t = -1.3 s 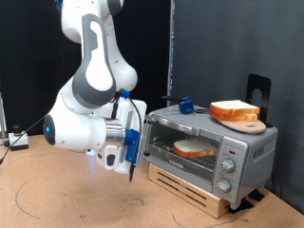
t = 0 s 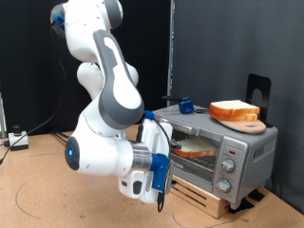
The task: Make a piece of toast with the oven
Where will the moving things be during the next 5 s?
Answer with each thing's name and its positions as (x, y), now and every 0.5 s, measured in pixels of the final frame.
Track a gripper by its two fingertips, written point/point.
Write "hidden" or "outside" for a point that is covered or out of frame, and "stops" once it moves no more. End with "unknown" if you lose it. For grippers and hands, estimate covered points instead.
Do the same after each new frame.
gripper: (174, 181)/(179, 150) (184, 187)/(191, 158) (196, 197)/(202, 169) (200, 205)/(206, 177) (209, 206)/(213, 178) (215, 203)/(219, 175) (217, 198)/(220, 180) (221, 189)/(221, 186) stops

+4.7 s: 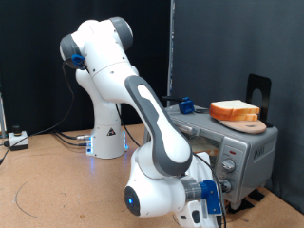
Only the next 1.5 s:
gripper: (222, 189)/(222, 186) (222, 189)/(222, 186) (226, 194)/(225, 185) (227, 197)/(225, 175)

